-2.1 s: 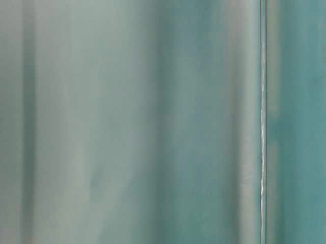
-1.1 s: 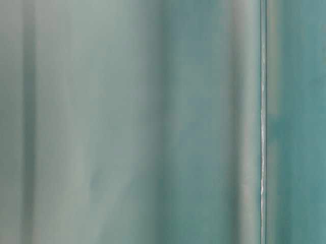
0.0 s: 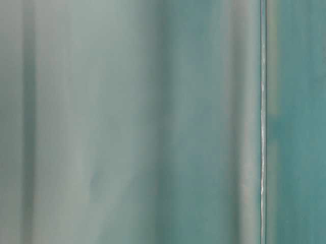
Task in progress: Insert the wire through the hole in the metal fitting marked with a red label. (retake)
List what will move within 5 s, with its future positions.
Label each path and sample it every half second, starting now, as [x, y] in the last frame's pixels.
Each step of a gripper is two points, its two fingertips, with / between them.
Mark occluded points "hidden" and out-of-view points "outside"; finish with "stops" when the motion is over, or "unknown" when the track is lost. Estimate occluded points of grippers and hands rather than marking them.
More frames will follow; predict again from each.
thin white wire: hidden hidden hidden hidden hidden hidden hidden hidden hidden [296, 60] [276, 56]
right gripper: outside [247, 13]/[252, 7] [284, 29]/[293, 19] [314, 43]/[325, 28] outside outside outside outside outside [292, 62]/[298, 56] [271, 56]/[278, 50]

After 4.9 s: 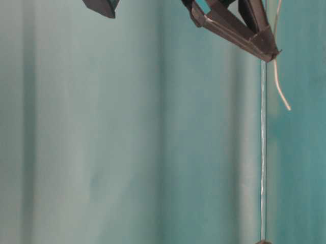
thin white wire: [276, 57] [276, 51] [318, 51] hidden hidden hidden hidden hidden hidden hidden hidden
right gripper: [271, 59]/[278, 53] [271, 44]/[279, 38] [314, 28]/[322, 23] outside outside outside outside outside outside outside outside

